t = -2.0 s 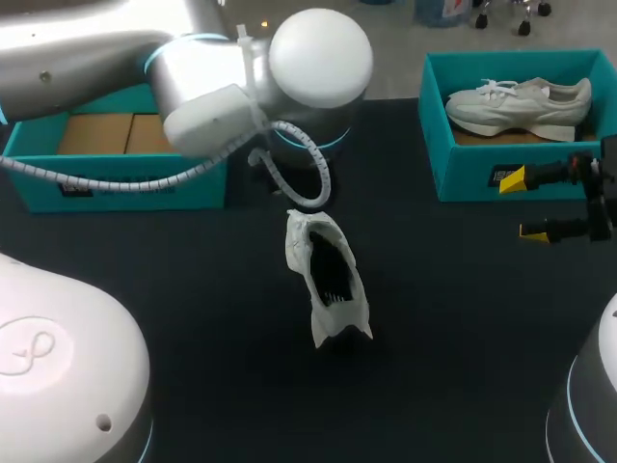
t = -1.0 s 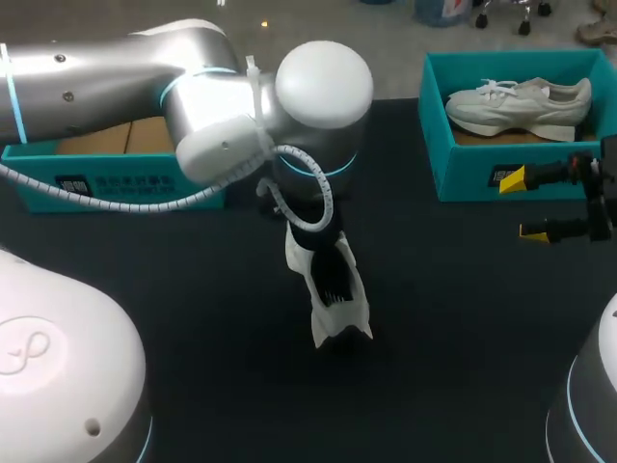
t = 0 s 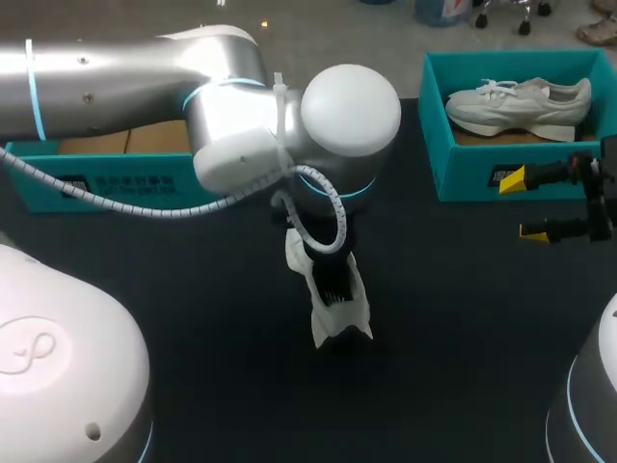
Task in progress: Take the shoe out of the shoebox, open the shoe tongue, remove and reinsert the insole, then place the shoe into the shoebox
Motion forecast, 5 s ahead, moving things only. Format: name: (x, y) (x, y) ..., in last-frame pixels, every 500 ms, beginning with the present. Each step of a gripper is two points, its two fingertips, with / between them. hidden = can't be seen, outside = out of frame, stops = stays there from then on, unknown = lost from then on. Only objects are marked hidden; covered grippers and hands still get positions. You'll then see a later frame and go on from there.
robot's left gripper: (313, 234)/(312, 234) (331, 209)/(330, 209) (346, 223)/(345, 223) (330, 234)/(329, 234) (312, 239)/(311, 239) (316, 241)/(315, 241) (321, 249)/(321, 249) (327, 245)/(326, 246) (320, 242)/(320, 242) stops

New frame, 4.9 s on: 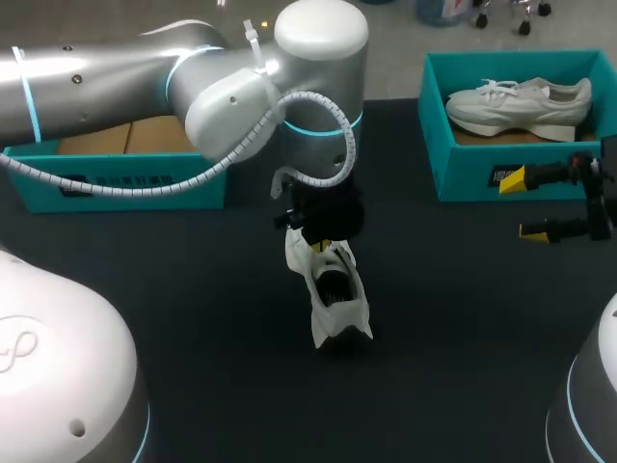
white sneaker with black logo: (327, 279) (327, 279) (327, 279) (327, 279) (327, 279) (327, 279) (327, 279) (330, 274) (334, 270) (327, 260) (327, 216)
robot's left gripper: (317, 249)/(317, 250) (321, 249)/(321, 249) (317, 266)/(317, 266) (338, 289)/(338, 289) (342, 302)/(342, 303) (342, 295)/(349, 327) (341, 299)/(349, 345) (346, 308)/(355, 354) (349, 327)/(352, 342) (346, 328)/(348, 337) (352, 283)/(356, 292)

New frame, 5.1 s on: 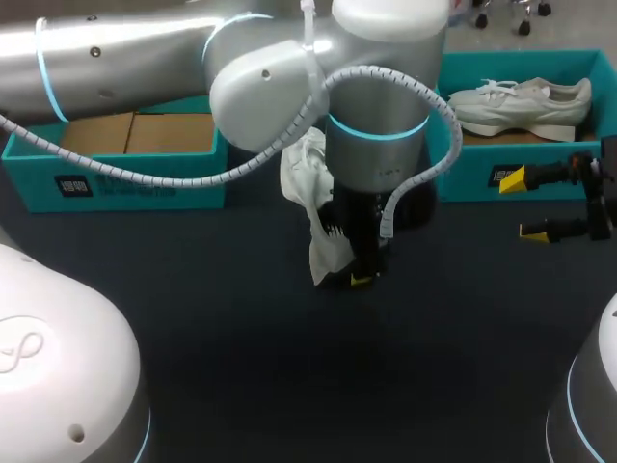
white sneaker with black logo: (328, 205) (326, 187) (291, 174) (214, 165) (154, 155) (94, 146) (87, 142) (60, 128) (28, 102) (13, 83) (26, 74)
robot's left gripper: (353, 274)/(356, 282) (353, 257)/(356, 266) (313, 242)/(316, 250) (229, 232)/(231, 240) (161, 215)/(162, 222) (93, 196)/(94, 203) (82, 189)/(83, 196) (54, 178)/(54, 184) (10, 148)/(9, 154) outside (6, 119)/(5, 124)

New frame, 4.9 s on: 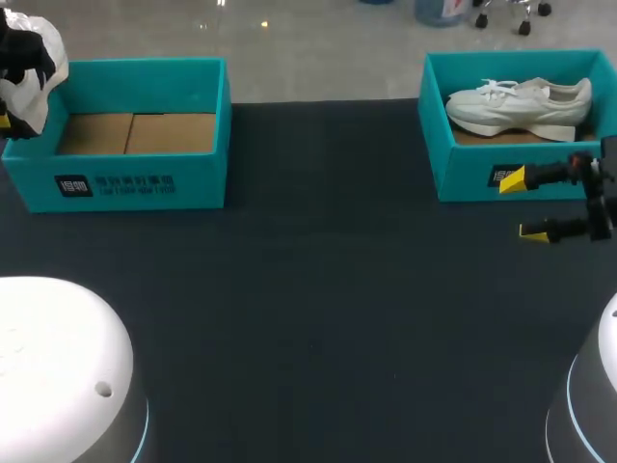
white sneaker with black logo: (24, 74) (35, 73) (54, 69) (77, 82) (85, 94) (91, 101) (98, 105) (108, 120) (118, 135) (126, 147) (126, 147)
robot's left gripper: (2, 120)/(1, 125) (9, 117)/(7, 122) (3, 104)/outside (2, 102)/outside outside outside (16, 106)/(7, 105) (35, 127)/(26, 127) (48, 145)/(39, 145) (60, 157)/(48, 157) (80, 141)/(36, 142)

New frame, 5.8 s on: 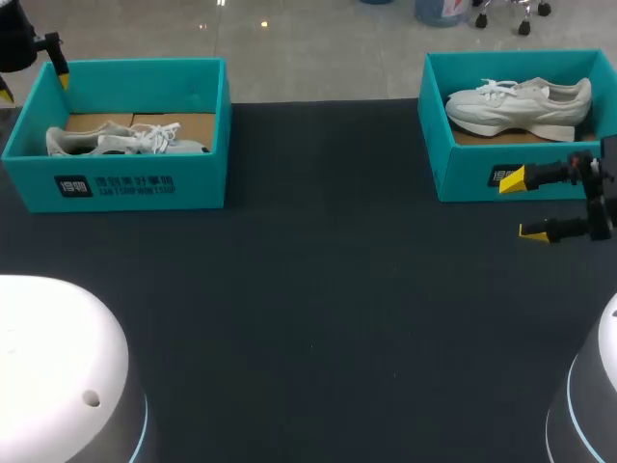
robot's right gripper: (501, 191)/(519, 229) (517, 142)/(549, 168) (516, 106)/(560, 128) (530, 102)/(579, 116) (539, 84)/(589, 94) (555, 69)/(603, 76) (551, 62)/(599, 69) (564, 61)/(611, 69) (562, 75)/(606, 79) (562, 84)/(606, 88) (560, 98)/(603, 101)

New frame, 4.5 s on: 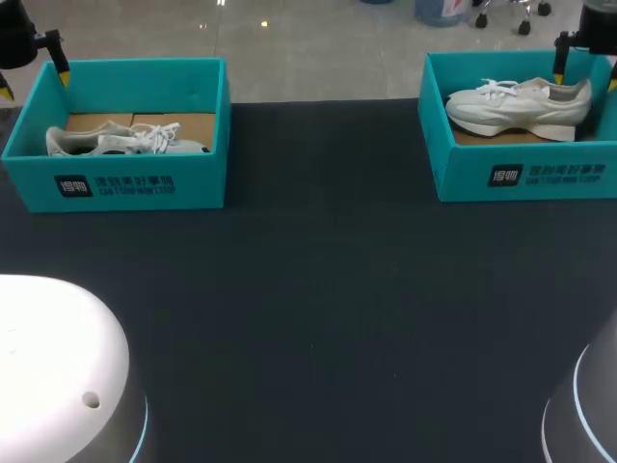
plain white sneaker: (521, 109) (521, 109) (522, 109) (522, 109) (519, 109) (519, 110) (530, 84) (533, 58) (530, 41) (532, 43) (534, 46)
robot's right gripper: (562, 84)/(606, 88) (560, 98)/(603, 101) (565, 102)/(595, 104) (565, 111)/(595, 113) (577, 115)/(588, 115) (582, 113)/(588, 113) (593, 87)/(600, 88) (603, 58)/(610, 59) (605, 42)/(612, 43) (606, 44)/(613, 44) (615, 45)/outside

